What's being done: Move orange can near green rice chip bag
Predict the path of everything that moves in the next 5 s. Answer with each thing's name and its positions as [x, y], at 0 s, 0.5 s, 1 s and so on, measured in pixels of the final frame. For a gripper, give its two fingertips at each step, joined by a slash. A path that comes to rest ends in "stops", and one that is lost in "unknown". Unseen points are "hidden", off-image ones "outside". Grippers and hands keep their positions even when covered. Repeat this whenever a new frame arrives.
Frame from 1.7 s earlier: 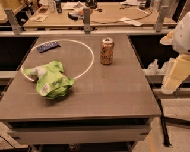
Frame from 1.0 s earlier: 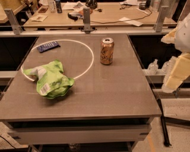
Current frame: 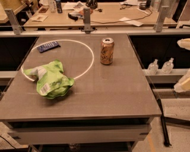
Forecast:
robot gripper: [176, 89]/[178, 43] [168, 88]/[173, 43] [162, 88]/[169, 45] [156, 88]/[166, 48] [151, 88]/[163, 51] [144, 89]/[156, 54] [135, 88]/[149, 56] [127, 85]/[141, 56] [119, 79]/[135, 53] [116, 76]/[133, 51] [113, 73]/[131, 48]

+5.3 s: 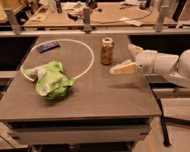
orange soda can: [107, 51] [107, 51] [107, 51] [107, 51] [107, 51] [106, 52] [104, 52] [102, 53] [97, 54] [90, 57] [83, 59]
robot gripper: [111, 71]/[129, 46] [107, 68]/[124, 45] [103, 66]/[119, 44] [99, 64]/[115, 43] [97, 62]/[111, 43] [95, 59]/[106, 44] [96, 55]/[102, 46] [94, 56]/[100, 46] [89, 58]/[95, 47] [82, 61]/[88, 49] [75, 64]/[81, 50]

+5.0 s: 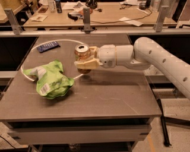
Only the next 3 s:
orange soda can: [83, 59] [77, 62] [73, 66] [72, 67] stops
robot gripper: [75, 64]/[81, 50] [69, 68]/[74, 53] [66, 72]/[71, 56] [65, 72]/[70, 58] [65, 73]/[70, 57] [68, 76]/[72, 55] [75, 80]/[76, 50]

